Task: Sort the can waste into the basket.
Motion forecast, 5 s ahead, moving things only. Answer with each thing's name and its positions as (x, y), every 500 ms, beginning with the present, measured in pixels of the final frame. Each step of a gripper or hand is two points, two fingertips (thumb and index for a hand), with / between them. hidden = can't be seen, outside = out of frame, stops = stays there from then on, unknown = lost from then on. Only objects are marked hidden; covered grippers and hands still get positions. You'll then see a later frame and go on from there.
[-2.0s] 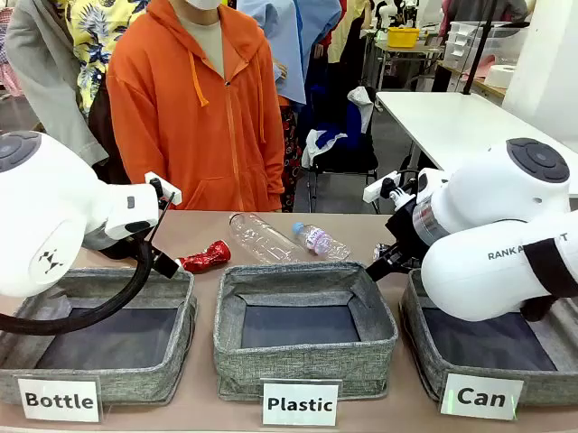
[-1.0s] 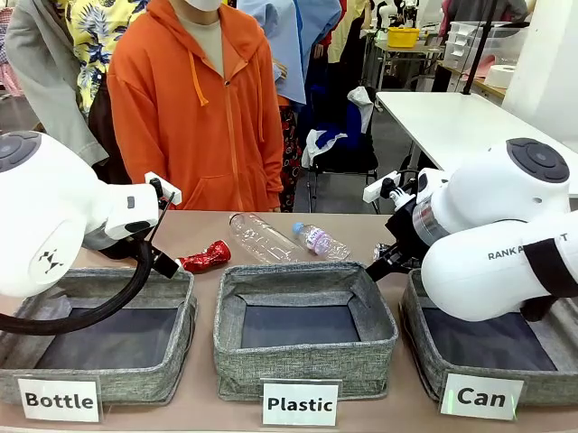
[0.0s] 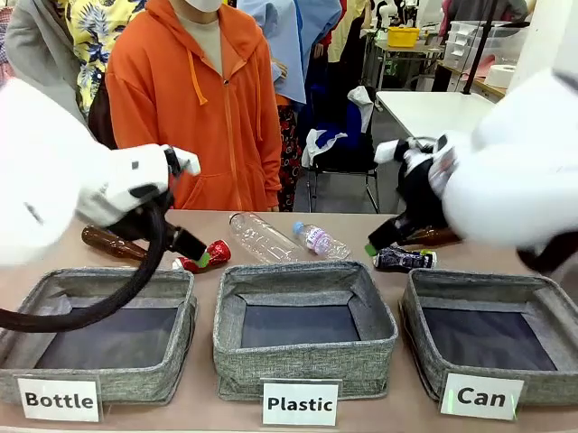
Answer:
large clear plastic bottle: (266, 241) (266, 241) (266, 241) (266, 241) (266, 241) (266, 241) (275, 231) (284, 280) (291, 318) stops
hand on the left: outside outside outside outside (263, 200)/(258, 212) (262, 216)/(258, 233) (270, 201)/(268, 215) (269, 211)/(266, 228) (262, 210)/(259, 227) (229, 164)/(233, 173) (234, 166)/(237, 175)
robot's left gripper: (204, 261)/(171, 245) (69, 207)/(70, 221) outside stops
robot's right gripper: (405, 239)/(371, 255) (479, 210)/(461, 189) outside outside (574, 227)/(568, 188) (473, 235)/(436, 231) (474, 234)/(438, 230) (428, 223)/(409, 238) (413, 231)/(426, 255) (413, 232)/(427, 257) (398, 247)/(412, 270)

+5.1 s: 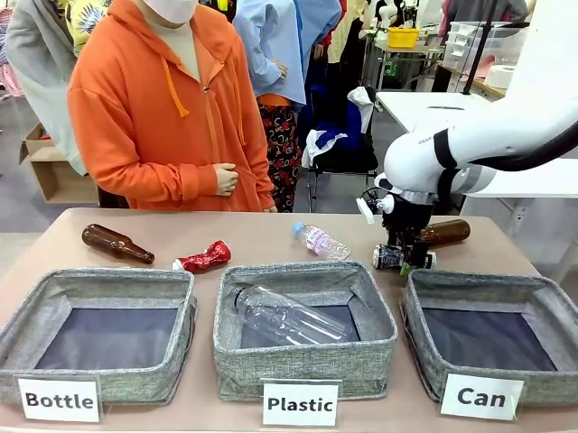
crushed black can: (405, 258) (405, 257) (403, 256) (403, 257) (405, 262) (422, 237) (453, 259) (486, 293) (512, 321) stops
brown glass bottle: (435, 234) (435, 234) (435, 234) (435, 234) (435, 234) (435, 234) (419, 217) (398, 197) (356, 177) (245, 165) (191, 199)
hand on the left: (235, 166)/(238, 175) (235, 167)/(238, 176) (252, 165)/(254, 174) (261, 166)/(263, 175) (265, 168)/(267, 177) (269, 169)/(270, 178) (268, 170)/(270, 179) (267, 172)/(270, 180) (262, 169)/(268, 180) (241, 155)/(250, 179) (193, 187)/(190, 214)
hand on the right: (266, 214)/(272, 222) (264, 216)/(268, 224) (272, 217)/(276, 225) outside outside (350, 207)/(359, 211) (359, 193)/(369, 199) (371, 176)/(382, 184) (356, 161)/(366, 171) (260, 163)/(259, 177) (257, 189)/(256, 201)
robot's right gripper: (396, 249)/(410, 272) (397, 248)/(408, 271) (398, 245)/(406, 268) (400, 259)/(406, 275) (402, 266)/(404, 271) (412, 239)/(416, 249) (485, 243)/(490, 255) (511, 261)/(524, 288) (504, 262)/(516, 288) (472, 238)/(478, 253) (456, 188)/(457, 170)

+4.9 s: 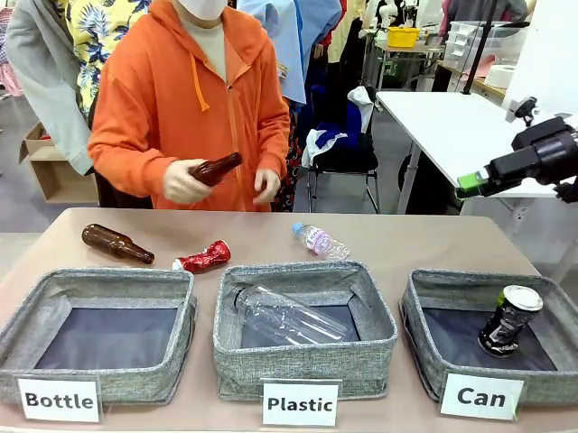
brown glass bottle: (208, 172) (125, 304) (106, 332) (110, 330) (115, 327) (120, 323) stops
brown glass bottle: (116, 244) (116, 244) (116, 244) (116, 244) (116, 244) (116, 244) (116, 244) (118, 244) (119, 244) (107, 251) (82, 343)
hand on the left: (207, 161)/(210, 189) (135, 289)/(107, 312) (129, 278)/(102, 305) (210, 170)/(213, 184) (226, 152)/(231, 162) (229, 153)/(234, 163) (213, 167)/(214, 178) (168, 199)/(161, 216) (124, 231)/(107, 254) (108, 234)/(87, 262) (98, 327)/(57, 354)
hand on the right: (257, 189)/(256, 201) outside outside outside outside (262, 213)/(266, 221) (263, 214)/(267, 222) (267, 215)/(270, 222) (270, 216)/(274, 223) (268, 213)/(271, 221) outside
robot's left gripper: outside outside outside outside outside outside (38, 191)/(24, 216) (169, 234)/(133, 227) (0, 173)/outside outside outside

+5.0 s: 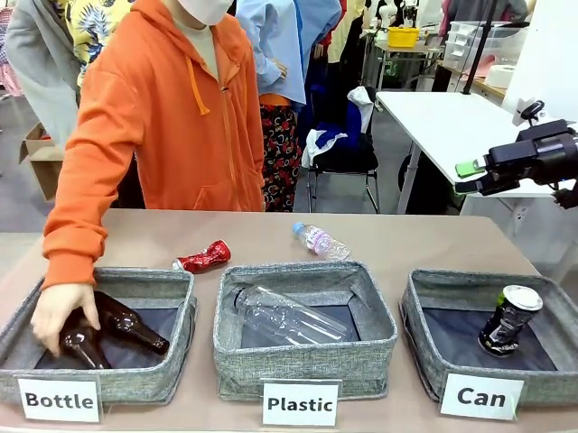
small plastic bottle with blue cap: (322, 242) (322, 242) (322, 242) (322, 242) (322, 242) (322, 242) (322, 242) (324, 231) (325, 252) (317, 296) (321, 304)
hand on the left: (98, 327)/(57, 354) (170, 224)/(160, 243) (215, 163)/(219, 174) (225, 152)/(231, 162) (230, 154)/(236, 164) (248, 154)/(253, 164) (256, 156)/(259, 166) (261, 158)/(267, 169) (257, 159)/(265, 171) (253, 159)/(261, 171) (246, 157)/(255, 168)
hand on the right: outside (258, 209)/(260, 217) (255, 211)/(258, 219) (258, 209)/(260, 217) (264, 209)/(267, 217) (293, 208)/(303, 212) (311, 227)/(340, 236) (313, 222)/(345, 235) (321, 236)/(345, 255) (315, 240)/(324, 249) (315, 189)/(312, 199)
robot's left gripper: outside outside outside (50, 163)/(44, 163) (153, 226)/(143, 195) (149, 223)/(140, 193) (176, 229)/(165, 202) (207, 242)/(195, 217) (209, 251)/(201, 229) (137, 220)/(140, 202) (135, 227)/(138, 207)

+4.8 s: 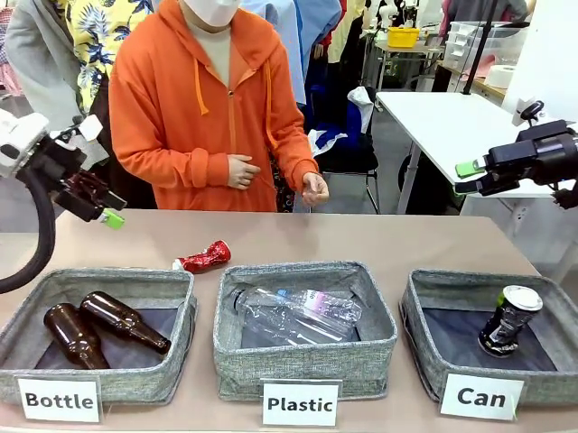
crushed red can: (202, 258) (202, 258) (202, 258) (202, 258) (202, 258) (200, 255) (193, 238) (181, 226) (169, 236) (201, 247) (393, 250)
hand on the left: (252, 158)/(260, 170) (238, 155)/(247, 166) (229, 155)/(238, 166) (227, 156)/(237, 165) (235, 153)/(245, 163) (243, 152)/(253, 161) (244, 152)/(253, 161) (243, 152)/(252, 162) (243, 153)/(249, 163) (242, 153)/(247, 163) outside
robot's left gripper: (120, 225)/(124, 207) (181, 235)/(179, 214) (208, 265)/(203, 239) (212, 278)/(206, 252) (212, 276)/(208, 258) (210, 271)/(208, 266) (205, 254)/(205, 254) (165, 227)/(165, 227) (128, 267)/(128, 267) (219, 267)/(219, 267) (423, 273)/(423, 273)
robot's right gripper: (455, 191)/(454, 175) (455, 191)/(454, 174) (455, 191)/(454, 174) (455, 191)/(454, 175) (455, 191)/(454, 175) (455, 191)/(454, 175) (455, 191)/(454, 175) (455, 191)/(454, 174) (455, 191)/(454, 174) (534, 188)/(526, 182) outside

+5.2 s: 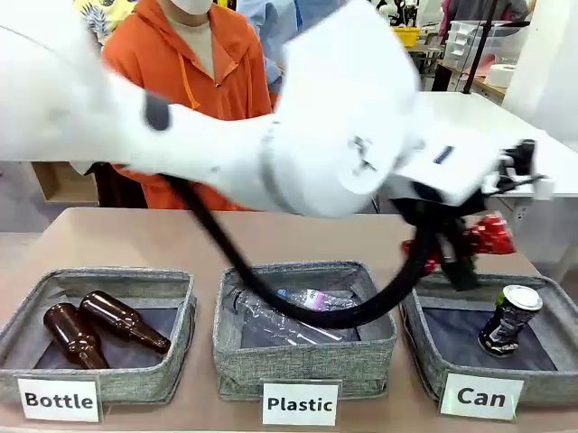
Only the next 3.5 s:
crushed red can: (459, 246) (511, 273) (516, 270) (465, 336) (455, 336) (464, 338) (473, 339) (473, 339)
robot's left gripper: (472, 266)/(472, 266) (525, 288)/(525, 288) (523, 295)/(514, 264) (523, 294)/(513, 259) (525, 268)/(507, 221) (400, 215)/(382, 187) (203, 193)/(190, 198) (132, 206)/(122, 228)
robot's right gripper: outside outside outside outside outside outside (442, 199)/(442, 191) (450, 201)/(433, 175)

